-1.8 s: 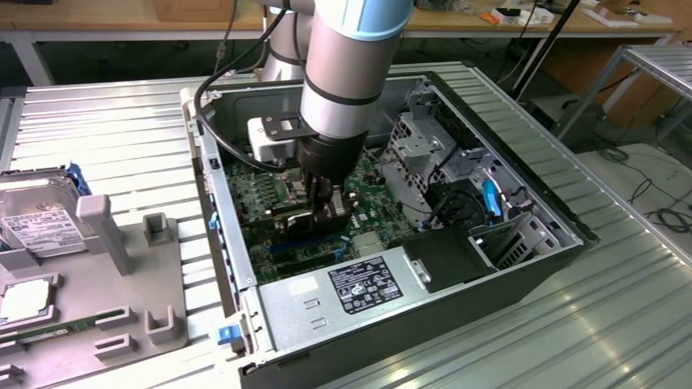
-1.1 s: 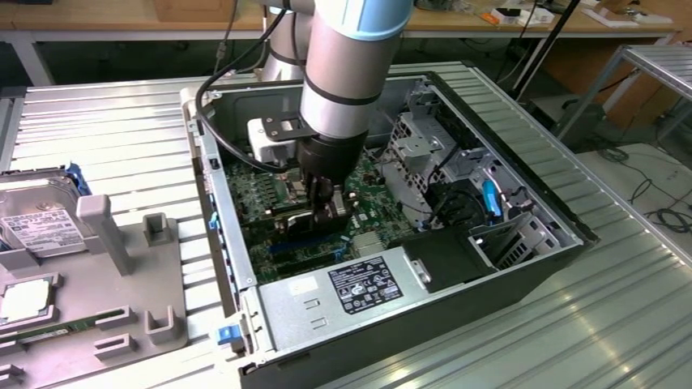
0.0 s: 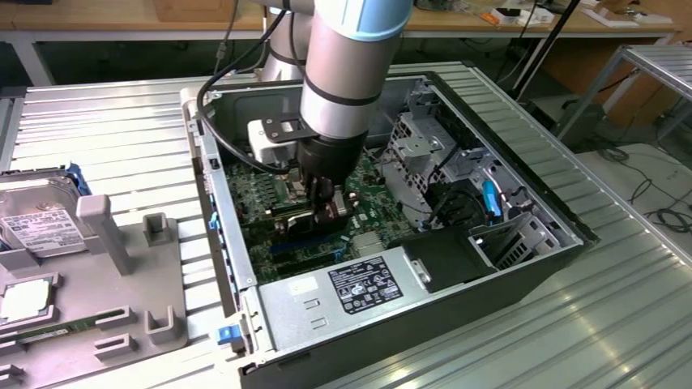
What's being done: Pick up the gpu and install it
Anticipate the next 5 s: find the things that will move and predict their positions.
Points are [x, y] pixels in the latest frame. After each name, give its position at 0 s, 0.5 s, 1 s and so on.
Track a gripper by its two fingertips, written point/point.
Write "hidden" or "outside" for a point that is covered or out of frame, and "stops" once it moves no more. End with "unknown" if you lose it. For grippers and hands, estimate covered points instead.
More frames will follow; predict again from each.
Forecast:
gripper: [370, 207]/[374, 215] [370, 207]/[373, 216] [370, 207]/[373, 216] [369, 208]/[373, 217] [368, 204]/[375, 221] [366, 199]/[377, 224] [369, 188]/[380, 213] [369, 189]/[380, 212] [374, 200]/[375, 202] stops

